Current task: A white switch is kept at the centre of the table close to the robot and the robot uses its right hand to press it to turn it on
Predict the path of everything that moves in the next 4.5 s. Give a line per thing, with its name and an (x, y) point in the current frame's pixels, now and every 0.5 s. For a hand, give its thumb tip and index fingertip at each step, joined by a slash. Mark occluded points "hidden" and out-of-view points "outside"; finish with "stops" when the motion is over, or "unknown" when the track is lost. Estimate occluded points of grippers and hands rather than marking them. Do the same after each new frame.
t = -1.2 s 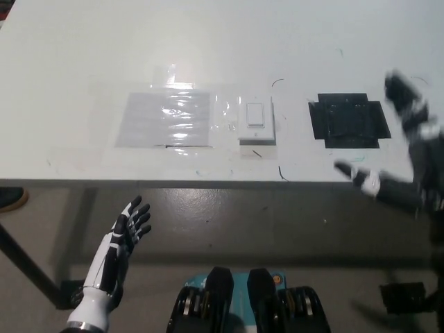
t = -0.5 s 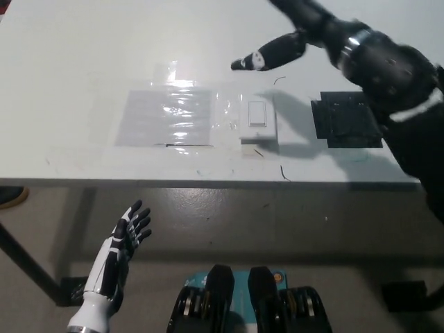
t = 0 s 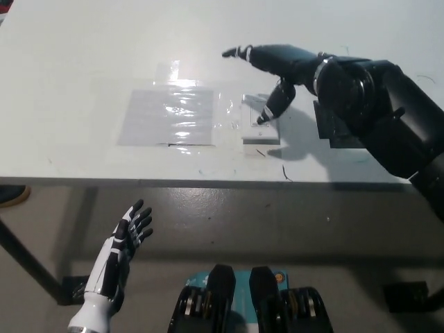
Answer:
left hand: (124, 221)/(142, 201) (124, 224)/(142, 204) (123, 225)/(141, 205) (123, 224)/(141, 204) (123, 223)/(141, 203) (123, 223)/(140, 203) (122, 223)/(140, 203) (123, 224)/(141, 204) (123, 223)/(140, 203) (122, 231)/(141, 211)
right hand: (259, 122)/(223, 55) (278, 152)/(242, 94) (284, 169)/(247, 114) (285, 175)/(247, 122) (286, 176)/(247, 124) (301, 125)/(286, 71) (327, 92)/(340, 23) (337, 232)/(349, 132) (298, 255)/(327, 200) (320, 258)/(352, 211)

